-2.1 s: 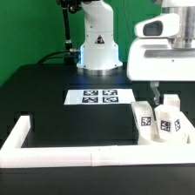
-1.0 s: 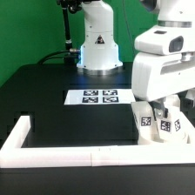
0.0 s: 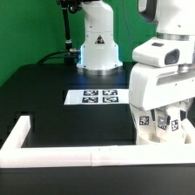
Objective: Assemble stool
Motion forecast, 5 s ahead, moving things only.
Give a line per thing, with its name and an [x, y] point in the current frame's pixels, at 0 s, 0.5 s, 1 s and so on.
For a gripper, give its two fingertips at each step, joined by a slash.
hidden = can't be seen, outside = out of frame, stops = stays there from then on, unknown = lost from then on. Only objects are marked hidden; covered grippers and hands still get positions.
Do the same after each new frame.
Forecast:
white stool leg with tags: [168, 123] [172, 123] [175, 124] [177, 124] [179, 125] [181, 127] [182, 127] [183, 126] [182, 125] stops
white stool leg with tags: [143, 120] [144, 121] [144, 121] [145, 122] [145, 122] [146, 122] [151, 121] [154, 121] [152, 123] [150, 124] [149, 125]
white stool leg with tags: [169, 112] [168, 112] [166, 113] [166, 113] [165, 113] [165, 113] [165, 113] [164, 113] [162, 113] [160, 113] [159, 113]
robot gripper: [164, 125]/[182, 120] [164, 123]/[184, 122] [164, 121]/[187, 125] [167, 120]/[186, 127] [172, 119]/[181, 128] [178, 118]/[177, 128] [183, 117]/[177, 127] [186, 113]/[181, 122] [189, 107]/[187, 115] [192, 101]/[193, 108] [190, 99]/[193, 104]

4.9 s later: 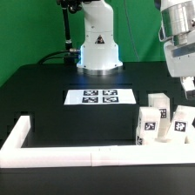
white stool leg with tags: [180, 125] [180, 125] [180, 125] [180, 125] [180, 125] [180, 125] [180, 125] [180, 125] [180, 124] [177, 125] [171, 127]
white stool leg with tags: [149, 125] [149, 125] [149, 125] [149, 125] [149, 125] [149, 125] [149, 125] [149, 125] [149, 123] [148, 117] [147, 113]
white stool leg with tags: [159, 113] [159, 113] [159, 113] [159, 113] [159, 113] [159, 113] [159, 113] [159, 113] [160, 113] [165, 112] [172, 111]
round white stool seat: [161, 142] [161, 142] [161, 142] [161, 142] [161, 142] [161, 142] [161, 142] [161, 142] [160, 141] [158, 137] [159, 136]
robot gripper: [191, 99]/[193, 105] [187, 100]/[193, 99] [189, 102]/[193, 94] [193, 102]/[193, 92] [193, 103]/[193, 91] [193, 104]/[193, 92] [188, 114]/[193, 101] [184, 118]/[191, 106] [177, 125]/[184, 114] [173, 123]/[184, 117] [160, 124]/[186, 122]

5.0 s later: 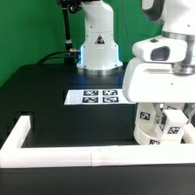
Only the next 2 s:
white stool leg with tags: [171, 127] [164, 126] [159, 125] [155, 126] [150, 126]
white stool leg with tags: [147, 113] [149, 112] [151, 112] [153, 113] [154, 114]
white stool leg with tags: [172, 111] [180, 114] [183, 117] [182, 118] [182, 119]
round white stool seat: [159, 136] [161, 136] [162, 137] [162, 139] [163, 141]
robot gripper: [160, 124]/[186, 122] [152, 120]/[179, 123] [148, 113]/[175, 119] [146, 104]/[174, 112] [145, 96]/[173, 105]

